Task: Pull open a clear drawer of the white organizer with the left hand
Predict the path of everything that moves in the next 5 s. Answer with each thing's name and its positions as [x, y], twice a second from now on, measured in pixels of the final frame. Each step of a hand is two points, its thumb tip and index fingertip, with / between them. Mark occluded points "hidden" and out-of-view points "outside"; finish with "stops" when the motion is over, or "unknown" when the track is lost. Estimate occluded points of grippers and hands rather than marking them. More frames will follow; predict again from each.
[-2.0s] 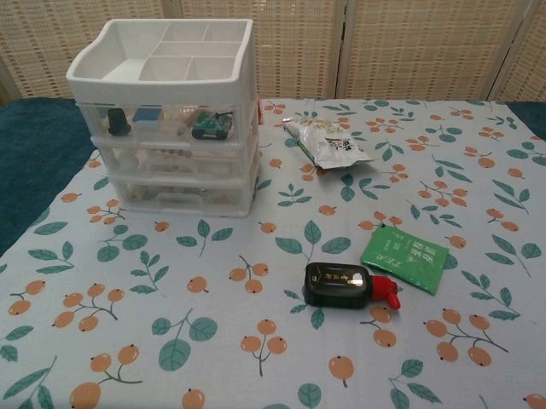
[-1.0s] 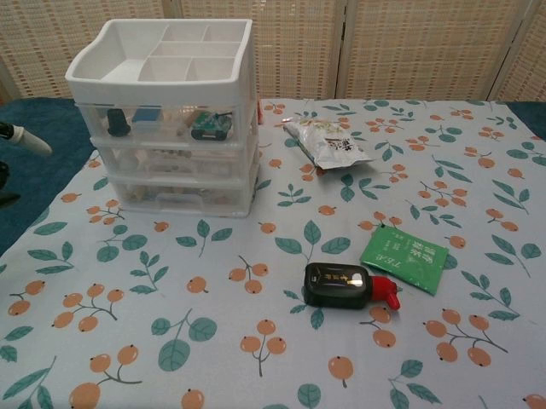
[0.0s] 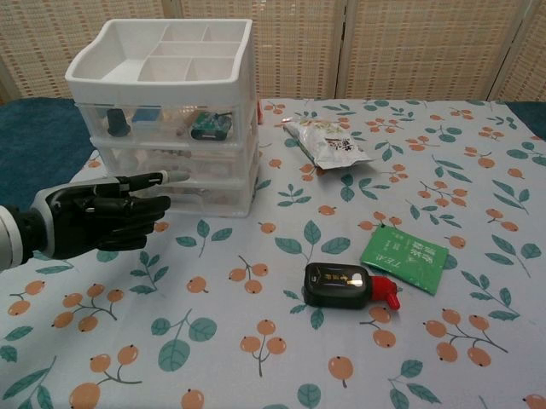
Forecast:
left robot hand: [169, 202]/[188, 176] [167, 184]/[182, 170] [170, 176]/[187, 168] [174, 173]/[191, 166] [174, 173]/[192, 167] [173, 177]/[193, 171] [165, 188]/[187, 181] [139, 212]/[160, 191] [107, 201]/[134, 167] [105, 184]/[132, 143] [118, 191]/[145, 153]

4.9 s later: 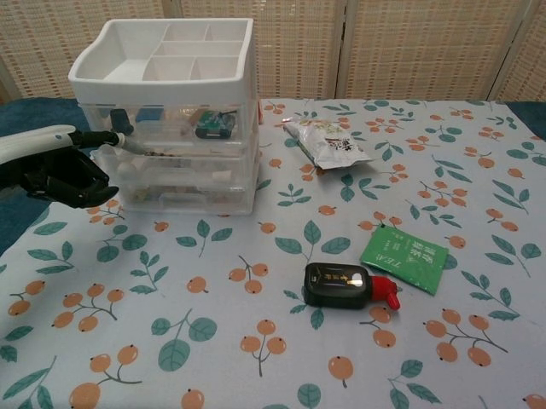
clear plastic drawer: [177, 148] [176, 151] [174, 157] [171, 164] [166, 176] [162, 187] [160, 192] stops
metal bolt with nuts: [164, 153] [163, 156] [161, 162] [160, 170] [156, 182] [152, 192] [150, 197] stops
left robot hand: [117, 190]/[143, 152] [122, 194]/[149, 158] [120, 199]/[147, 166] [116, 205]/[144, 175] [105, 216]/[139, 188] [97, 229]/[134, 201] [92, 237]/[131, 208] [87, 237]/[129, 207] [82, 219]/[125, 187] [86, 177]/[128, 144] [119, 161]/[154, 134]

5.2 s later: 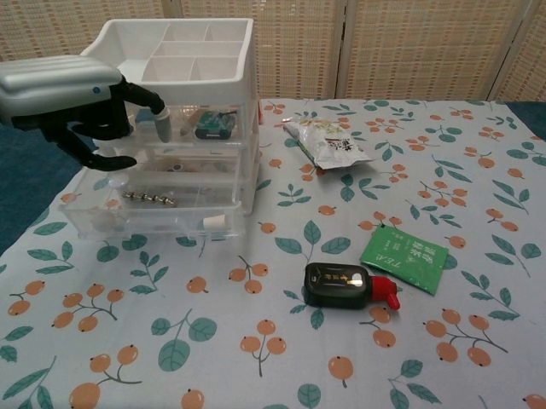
metal bolt with nuts: [149, 199] [149, 199] [149, 199] [149, 199] [149, 199] [148, 199] [148, 199] [148, 201] [143, 193] [122, 182] [81, 186]
left robot hand: [135, 162]/[165, 140] [141, 182]/[169, 166] [139, 199]/[164, 182] [140, 201]/[161, 185] [142, 204]/[159, 189] [145, 206]/[158, 193] [147, 207]/[156, 196] [149, 207]/[156, 197] [146, 199]/[151, 188] [125, 189]/[130, 177] [82, 194]/[88, 180]

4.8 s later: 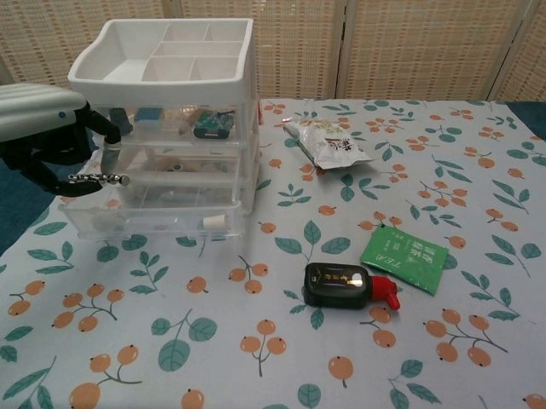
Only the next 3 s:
metal bolt with nuts: [99, 179] [53, 197] [67, 241] [94, 276] [113, 290] [119, 294] [119, 294]
left robot hand: [100, 187]/[106, 173] [56, 204]/[62, 191] [67, 249]/[75, 235] [93, 284]/[102, 270] [89, 284]/[104, 268] [43, 257]/[53, 242] outside

